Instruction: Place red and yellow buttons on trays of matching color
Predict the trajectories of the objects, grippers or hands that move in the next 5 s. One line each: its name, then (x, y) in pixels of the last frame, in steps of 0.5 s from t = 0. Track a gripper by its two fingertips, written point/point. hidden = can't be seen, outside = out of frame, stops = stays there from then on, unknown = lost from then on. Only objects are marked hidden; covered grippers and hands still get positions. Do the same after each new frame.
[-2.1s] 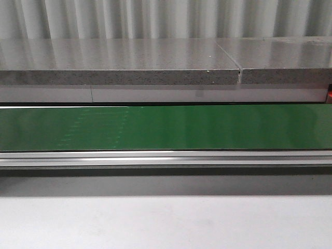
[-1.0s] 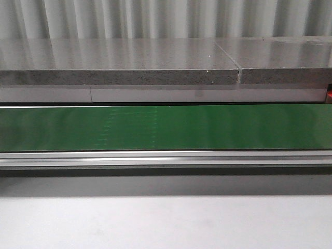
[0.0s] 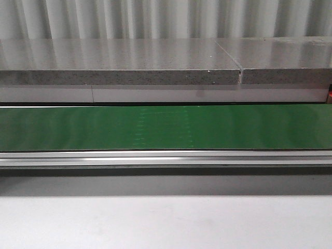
yellow push button: hidden hidden (2, 106) (16, 105) (33, 105) (48, 105) (64, 105) (81, 105) (99, 104) (115, 104) (131, 104)

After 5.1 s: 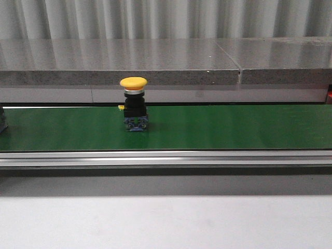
yellow push button: (134, 104) (153, 104) (170, 104) (187, 103) (205, 103) (221, 103) (242, 97) (284, 66) (327, 36) hidden hidden
red push button: (0, 112) (6, 107) (22, 107) (38, 107) (56, 107) (72, 106) (87, 106) (105, 106) (122, 106) (140, 106) (159, 106)
robot's right gripper: outside outside outside outside (291, 12)/(329, 15) (243, 54)/(280, 57) (229, 87)/(263, 89) (235, 88)/(256, 88) (314, 32)/outside outside outside

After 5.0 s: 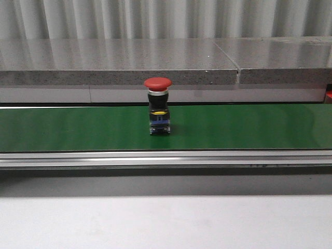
red push button: (159, 106) (176, 106) (194, 105) (212, 105) (228, 105) (248, 105) (267, 104) (285, 104) (303, 104) (323, 91) hidden
robot's right gripper: outside outside outside outside outside outside outside (319, 43)/outside (299, 84)/outside (313, 93)/outside outside

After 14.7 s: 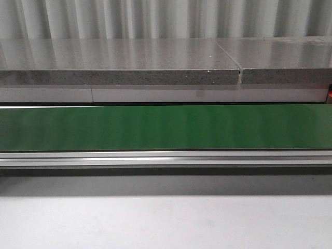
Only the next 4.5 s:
red push button: hidden hidden hidden hidden hidden (4, 110) (20, 109) (38, 109) (58, 109) (76, 108)

